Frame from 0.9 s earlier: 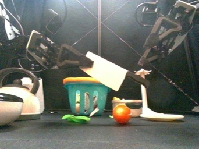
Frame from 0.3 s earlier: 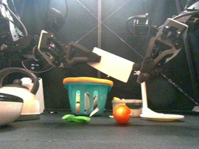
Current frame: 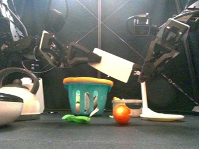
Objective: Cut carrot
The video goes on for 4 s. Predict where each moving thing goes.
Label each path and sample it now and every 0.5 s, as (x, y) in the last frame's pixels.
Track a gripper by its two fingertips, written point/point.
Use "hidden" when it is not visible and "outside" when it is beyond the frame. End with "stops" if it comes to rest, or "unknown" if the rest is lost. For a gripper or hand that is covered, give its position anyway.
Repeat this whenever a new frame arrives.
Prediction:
white toy cleaver with black handle: (117, 65) (118, 69) (120, 73) (120, 81) (120, 87) (120, 91) (120, 95) (120, 99) (120, 102)
left gripper: (101, 60)/(100, 58) (102, 67)/(101, 65) (102, 73)/(101, 72) (102, 82)/(101, 81) (102, 89)/(101, 87) (102, 93)/(101, 91) (102, 98)/(101, 96) (102, 102)/(101, 100) (102, 105)/(101, 104)
right gripper: (142, 77)/(140, 81) (146, 73)/(144, 75) (148, 72)/(146, 73) (151, 80)/(148, 81) (151, 86)/(148, 86) (151, 91)/(149, 89) (151, 94)/(149, 93) (151, 98)/(149, 97) (151, 101)/(149, 99)

